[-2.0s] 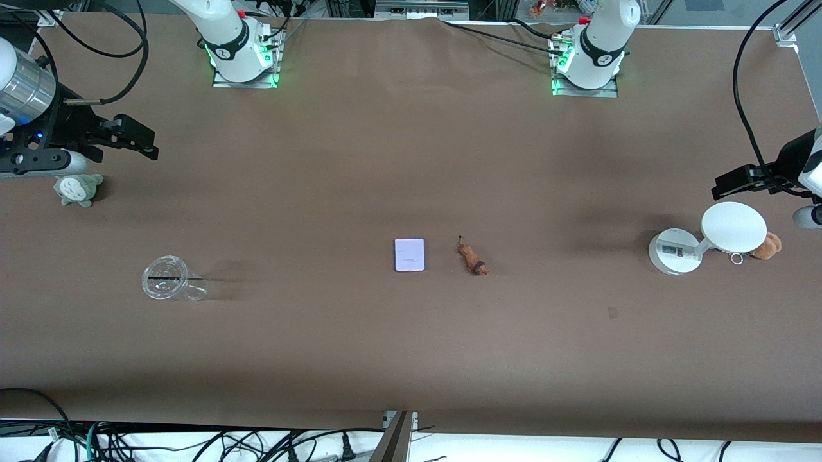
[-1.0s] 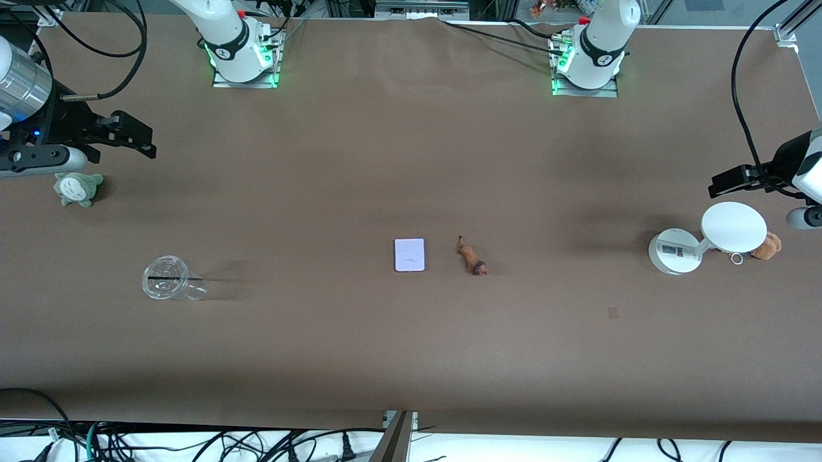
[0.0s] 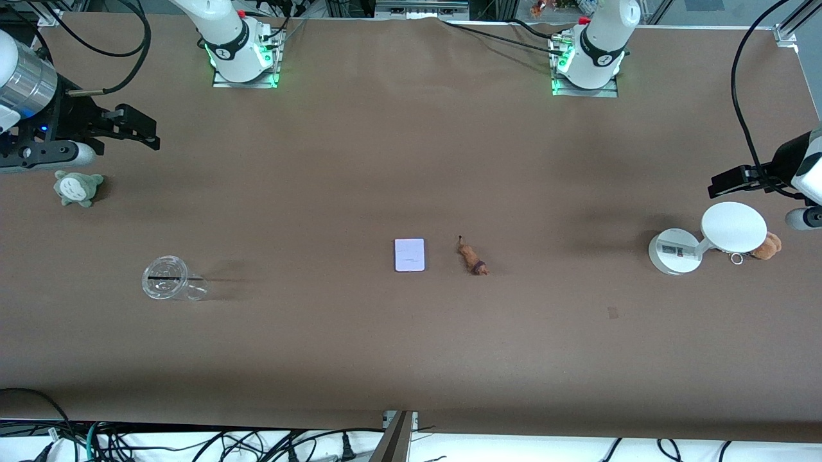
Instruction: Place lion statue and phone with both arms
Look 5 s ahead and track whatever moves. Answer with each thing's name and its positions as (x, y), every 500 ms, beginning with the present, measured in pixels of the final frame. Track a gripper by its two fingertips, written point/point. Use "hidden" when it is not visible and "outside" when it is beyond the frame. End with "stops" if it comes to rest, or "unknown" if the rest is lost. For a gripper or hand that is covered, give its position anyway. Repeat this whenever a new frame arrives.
robot's left gripper: (711, 192)/(762, 187) (711, 192)/(761, 187) (690, 196)/(737, 193) (610, 241)/(651, 235) (518, 270)/(556, 260) (480, 280)/(514, 269) (465, 275)/(497, 262) (460, 269)/(486, 257) (473, 271)/(485, 265) (540, 287)/(553, 284) (588, 273)/(602, 273)
robot's right gripper: (106, 150)/(156, 145) (107, 148)/(157, 143) (117, 150)/(166, 145) (119, 151)/(168, 146) (119, 152)/(168, 146) (117, 152)/(166, 147) (118, 152)/(167, 147) (119, 152)/(167, 147) (120, 153)/(168, 148) (137, 165)/(185, 159) (252, 210)/(295, 211)

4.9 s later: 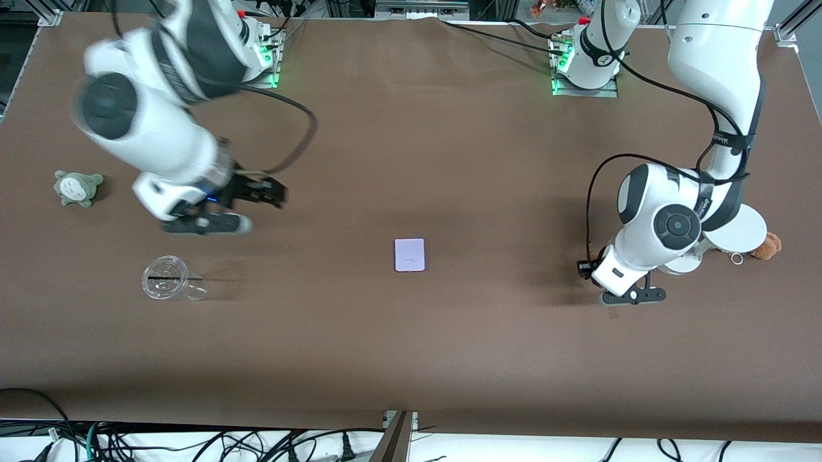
lavender folded phone: (410, 254) (410, 254) (410, 254) (410, 254) (410, 254) (408, 256) (385, 269) (339, 285) (287, 297) (276, 296) (277, 294)
robot's left gripper: (586, 276)/(600, 275) (606, 257)/(619, 258) (616, 250)/(630, 250) (624, 250)/(638, 251) (622, 250)/(635, 251) (628, 256)/(657, 258) (642, 250)/(685, 250) (694, 226)/(745, 224) (711, 219)/(764, 216) (710, 192)/(764, 189) (706, 188)/(758, 184)
robot's right gripper: (233, 204)/(277, 204) (349, 233)/(388, 237) (378, 252)/(414, 254) (387, 256)/(421, 256) (393, 254)/(425, 255) (395, 256)/(423, 257) (375, 269)/(405, 270) (317, 287)/(349, 288) (254, 298)/(285, 299) (264, 294)/(292, 295) (249, 290)/(284, 289)

